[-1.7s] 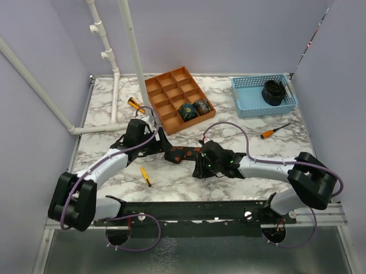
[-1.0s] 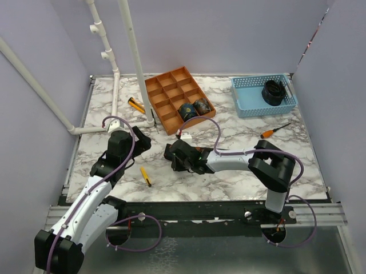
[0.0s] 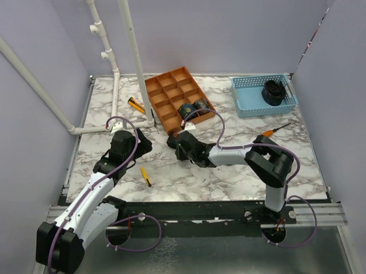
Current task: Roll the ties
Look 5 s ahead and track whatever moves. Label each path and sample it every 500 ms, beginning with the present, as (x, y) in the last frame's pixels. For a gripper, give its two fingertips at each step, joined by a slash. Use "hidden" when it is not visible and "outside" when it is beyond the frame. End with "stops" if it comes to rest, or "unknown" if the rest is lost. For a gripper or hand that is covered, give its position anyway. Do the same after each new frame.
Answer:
dark tie with orange flowers: (198, 151) (199, 150) (200, 149) (200, 148) (200, 148) (200, 148) (200, 146) (200, 142) (200, 139) (199, 140) (197, 140)
robot's left gripper: (135, 149)/(150, 142) (136, 150)/(151, 143) (136, 149)/(151, 143) (137, 149)/(151, 142) (137, 149)/(152, 142) (138, 146)/(154, 139) (138, 147)/(154, 141) (140, 148)/(156, 142) (152, 151)/(164, 142) (154, 150)/(165, 141) (157, 147)/(169, 139)
robot's right gripper: (177, 152)/(179, 152) (174, 158)/(176, 157) (171, 149)/(172, 149) (172, 146)/(174, 145) (175, 156)/(185, 155) (202, 164)/(209, 164) (219, 150)/(225, 152) (218, 142)/(229, 144) (187, 133)/(195, 134) (179, 137)/(186, 138) (177, 139)/(181, 141)

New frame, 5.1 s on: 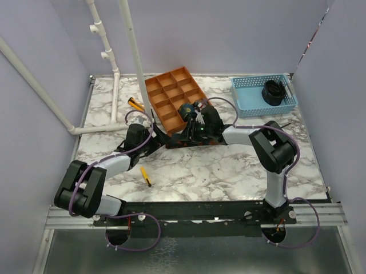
dark tie with orange flowers: (197, 140) (196, 142) (196, 142) (196, 142) (196, 142) (196, 145) (199, 152) (199, 158) (195, 157) (197, 158) (202, 158)
robot's left gripper: (158, 146)/(170, 138) (161, 143)/(172, 137) (164, 141)/(175, 137) (167, 140)/(176, 138) (169, 142)/(176, 141) (172, 145)/(173, 145) (177, 157)/(178, 157) (168, 155)/(169, 156) (165, 155)/(166, 155) (171, 152)/(172, 153) (179, 152)/(183, 155)
robot's right gripper: (177, 140)/(181, 142) (178, 143)/(181, 144) (178, 143)/(181, 144) (178, 143)/(181, 144) (178, 143)/(181, 145) (177, 143)/(183, 146) (199, 135)/(206, 137) (214, 156)/(220, 158) (220, 159)/(226, 161) (223, 168)/(230, 170) (223, 169)/(230, 171)

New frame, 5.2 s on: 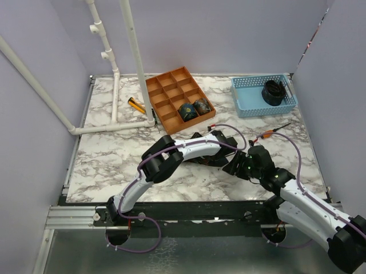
robot's left gripper: (179, 151)/(187, 157) (181, 145)/(198, 153) (156, 134)/(176, 134) (160, 142)/(174, 138) (163, 149)/(175, 145) (155, 136)/(168, 131) (165, 148)/(178, 143) (173, 151)/(187, 149) (180, 153)/(192, 152) (187, 158)/(190, 158) (183, 156)/(187, 156)
robot's right gripper: (223, 169)/(231, 172) (223, 171)/(233, 174) (210, 161)/(220, 163) (189, 148)/(198, 150) (194, 152)/(202, 154) (194, 146)/(204, 147) (193, 152)/(201, 152) (195, 155)/(203, 156) (197, 156)/(204, 157) (196, 156)/(203, 157) (211, 147)/(218, 149)

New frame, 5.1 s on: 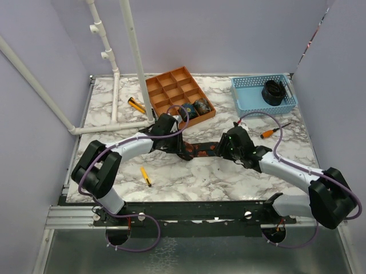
dark tie with orange flowers: (200, 150) (193, 150) (192, 151) (193, 154) (193, 154) (189, 154) (190, 153) (192, 153) (188, 151) stops
robot's left gripper: (181, 152)/(185, 152) (172, 153)/(176, 153) (171, 155)/(175, 155) (170, 152)/(175, 153) (172, 147)/(176, 148) (169, 145)/(173, 147) (176, 148)/(184, 154) (178, 146)/(194, 154) (156, 132)/(177, 133) (150, 134)/(167, 132) (156, 138)/(172, 136)
robot's right gripper: (215, 151)/(222, 153) (211, 144)/(218, 146) (206, 147)/(210, 147) (209, 158)/(211, 158) (208, 162)/(211, 163) (217, 166)/(224, 168) (223, 173)/(230, 175) (223, 172)/(231, 175) (208, 165)/(220, 168) (177, 143)/(190, 146) (189, 153)/(201, 156)

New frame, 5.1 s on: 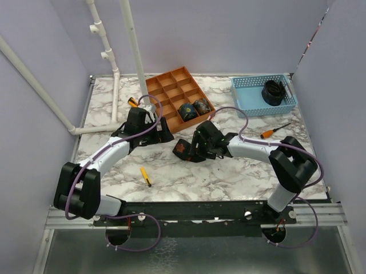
robot's left gripper: (157, 139)/(173, 137) (166, 143)/(181, 142) (173, 149)/(187, 149) (173, 145)/(187, 145) (161, 143)/(176, 141) (153, 145)/(168, 141) (153, 150)/(169, 145) (154, 150)/(170, 145) (152, 145)/(167, 141) (150, 147)/(166, 142) (151, 150)/(166, 144)
robot's right gripper: (190, 153)/(202, 156) (194, 153)/(205, 156) (195, 155)/(205, 157) (199, 158)/(211, 159) (205, 173)/(213, 172) (200, 167)/(206, 168) (202, 158)/(207, 159) (203, 150)/(209, 150) (213, 134)/(225, 136) (212, 99)/(223, 103) (212, 108)/(220, 110)

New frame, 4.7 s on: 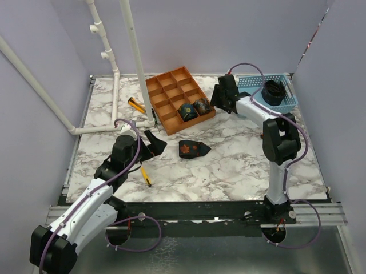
orange compartment tray: (180, 100) (182, 101) (192, 104) (202, 106) stops
rolled dark teal tie: (188, 112) (190, 113) (196, 118) (201, 120) stops
rolled brown patterned tie: (202, 106) (204, 108) (212, 116) (218, 122) stops
robot's left gripper: (150, 148)/(166, 143) (151, 149)/(166, 144) (152, 147)/(167, 142) (156, 150)/(171, 145) (163, 149)/(178, 145) (152, 151)/(167, 144) (148, 154)/(163, 147) (148, 155)/(163, 147) stops
robot's right gripper: (212, 104)/(223, 106) (212, 110)/(217, 112) (223, 123)/(227, 125) (226, 130)/(235, 136) (216, 140)/(223, 142) (181, 171)/(184, 171) (179, 161)/(182, 162) (176, 151)/(179, 151) (179, 155)/(183, 155) (188, 149)/(191, 149) (191, 152)/(194, 153)

